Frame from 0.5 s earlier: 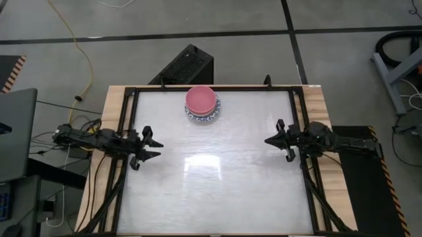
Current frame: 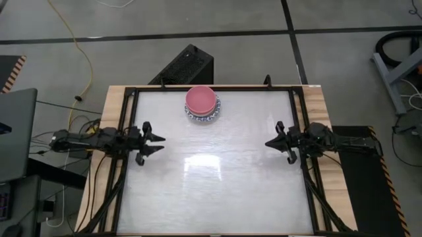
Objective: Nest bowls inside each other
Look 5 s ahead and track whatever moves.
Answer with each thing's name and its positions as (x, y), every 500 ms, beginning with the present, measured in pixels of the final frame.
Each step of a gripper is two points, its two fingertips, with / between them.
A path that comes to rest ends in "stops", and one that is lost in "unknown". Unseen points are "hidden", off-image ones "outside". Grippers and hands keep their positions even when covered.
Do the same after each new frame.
robot's left gripper: (164, 141)/(163, 148) (165, 141)/(163, 147) (166, 137)/(164, 143) (166, 137)/(165, 142) (166, 133)/(166, 138) stops

